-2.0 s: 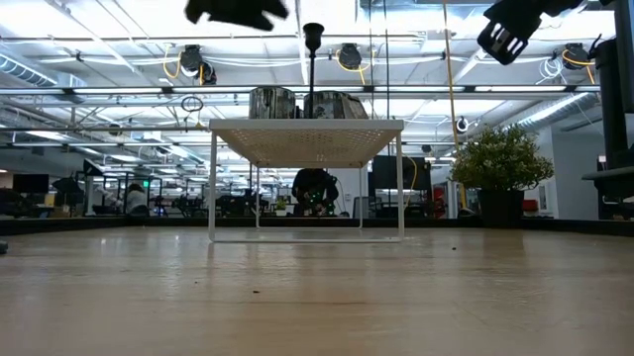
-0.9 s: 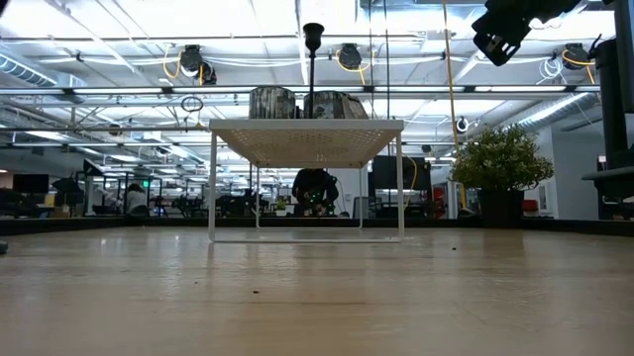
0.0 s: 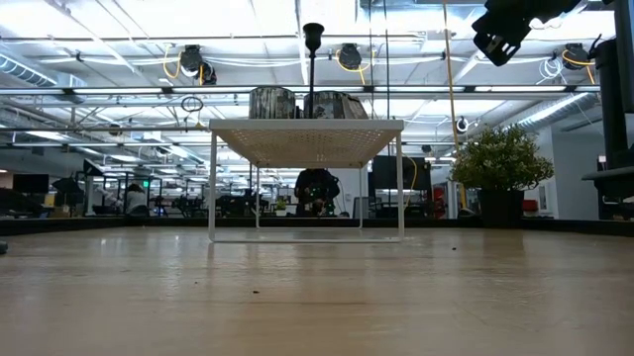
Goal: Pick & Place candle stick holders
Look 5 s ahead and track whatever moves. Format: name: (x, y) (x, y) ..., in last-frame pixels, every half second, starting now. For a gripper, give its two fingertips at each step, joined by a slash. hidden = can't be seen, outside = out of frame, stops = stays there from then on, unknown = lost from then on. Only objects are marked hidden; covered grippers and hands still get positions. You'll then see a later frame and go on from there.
black candlestick holder: (2, 246) (2, 246) (2, 246) (2, 246) (53, 174) (104, 102) (161, 42) (246, 28) (256, 46) (262, 61) (260, 62)
robot's left gripper: outside outside outside outside outside outside (167, 17)/(167, 17) (250, 19)/(250, 19) (263, 56)/(263, 56) (268, 70)/(268, 70) (267, 76)/(267, 76)
robot's right gripper: (486, 4)/(475, 22) (482, 7)/(472, 25) (482, 7)/(472, 25) (482, 7)/(472, 25) (482, 7)/(472, 24) (480, 3)/(470, 20) outside/(465, 12) stops

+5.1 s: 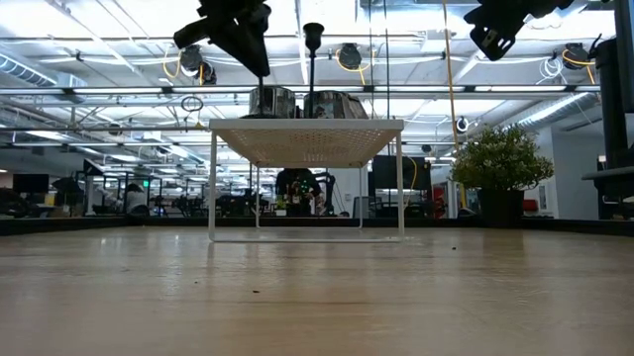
robot's left gripper: (267, 78)/(267, 78) (267, 79)/(269, 79) (265, 78)/(274, 74) (260, 68)/(282, 55) (258, 13)/outside outside outside outside (171, 22)/outside (172, 19)/outside (171, 17)/outside
robot's right gripper: outside/(468, 15) outside/(467, 15) outside/(467, 15) outside/(468, 15) outside/(468, 15) outside/(466, 14) outside outside outside outside outside

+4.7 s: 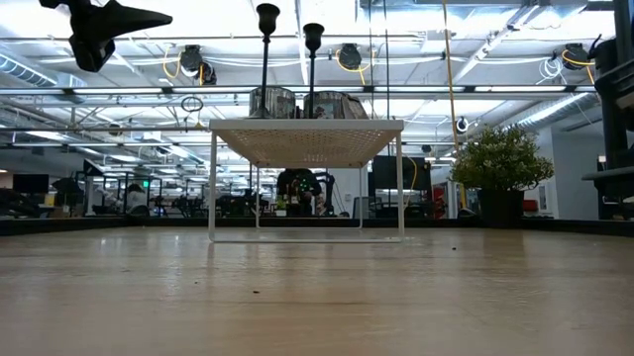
black candlestick holder: hidden hidden hidden hidden hidden (415, 21) (361, 38) (352, 56) stops
robot's left gripper: (172, 18)/outside (171, 17)/outside (169, 14)/outside (169, 14)/outside (169, 13)/outside (169, 14)/outside (169, 19)/outside (169, 19)/outside (178, 29)/outside stops
robot's right gripper: outside outside outside outside outside outside (348, 21)/(348, 22) (353, 52)/(353, 53) (348, 51)/(348, 52) (346, 53)/(346, 56) (346, 50)/(346, 58)

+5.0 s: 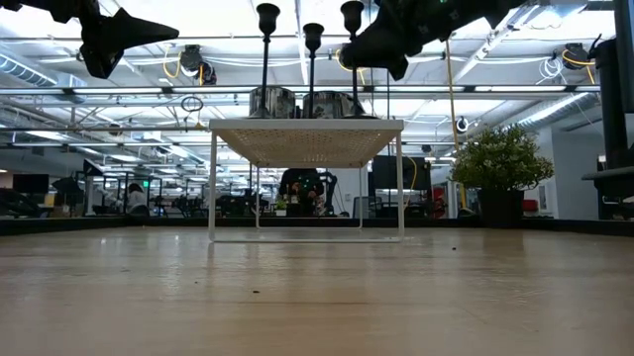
robot's left gripper: (179, 32)/outside (178, 33)/outside (179, 32)/outside (179, 32)/outside (179, 32)/outside (174, 5)/outside (153, 27)/outside (147, 40)/(126, 2) (144, 60)/(122, 27) (140, 70)/(117, 40) (140, 55)/(117, 22)
robot's right gripper: (346, 50)/(346, 58) (345, 25)/(346, 45) outside/(362, 2) outside outside outside outside (487, 2)/(486, 3) (493, 31)/(493, 32) (505, 38)/(504, 39) (489, 70)/(489, 71)

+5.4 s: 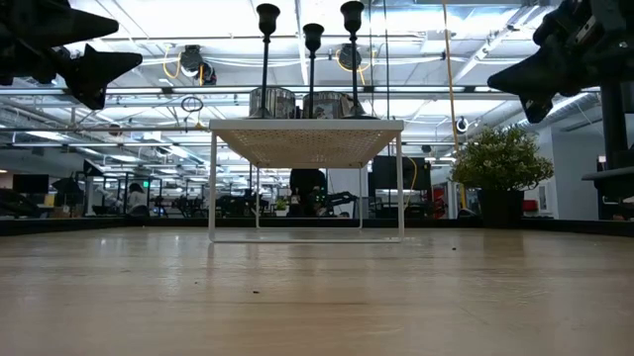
robot's right gripper: (489, 81)/(488, 82) (484, 113)/(483, 114) (483, 124)/(483, 125) (483, 125)/(483, 126) (480, 116)/(479, 117) stops

